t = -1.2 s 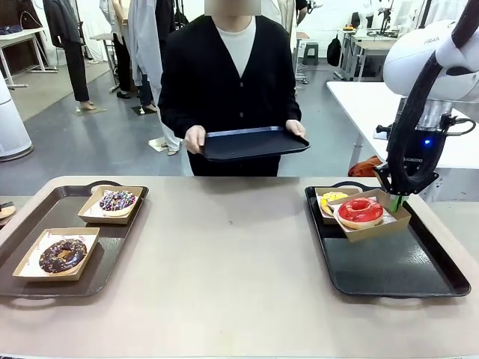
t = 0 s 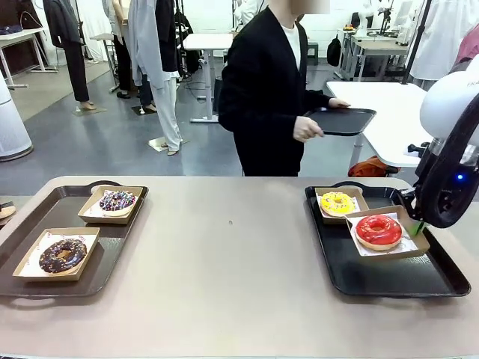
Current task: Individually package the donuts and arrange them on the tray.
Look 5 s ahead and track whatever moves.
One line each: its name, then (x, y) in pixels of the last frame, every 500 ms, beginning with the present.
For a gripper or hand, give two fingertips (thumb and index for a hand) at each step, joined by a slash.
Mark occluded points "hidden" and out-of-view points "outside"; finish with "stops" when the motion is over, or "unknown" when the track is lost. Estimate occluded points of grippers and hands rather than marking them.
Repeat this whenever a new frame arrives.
box with red glazed donut: (386, 233) (379, 239) (374, 247) stops
small empty black tray: (338, 121) (367, 121) (386, 122) (396, 128) (405, 133) (409, 135) stops
human hand on the left: (323, 133)/(318, 137) (382, 135)/(377, 139) (407, 133)/(405, 140) (413, 136)/(411, 143) (421, 141)/(419, 148) (427, 143)/(424, 149) stops
human hand on the right: (350, 105)/(345, 108) (368, 102)/(362, 106) (375, 104)/(371, 107) (386, 110)/(382, 111) (390, 117)/(386, 119) stops
robot's right gripper: (414, 234)/(413, 234) (406, 240)/(405, 239) (400, 250)/(400, 250) (413, 250)/(385, 245) (418, 244)/(383, 238) (420, 243)/(384, 237) (432, 233)/(400, 225) (465, 201)/(454, 177) outside outside outside

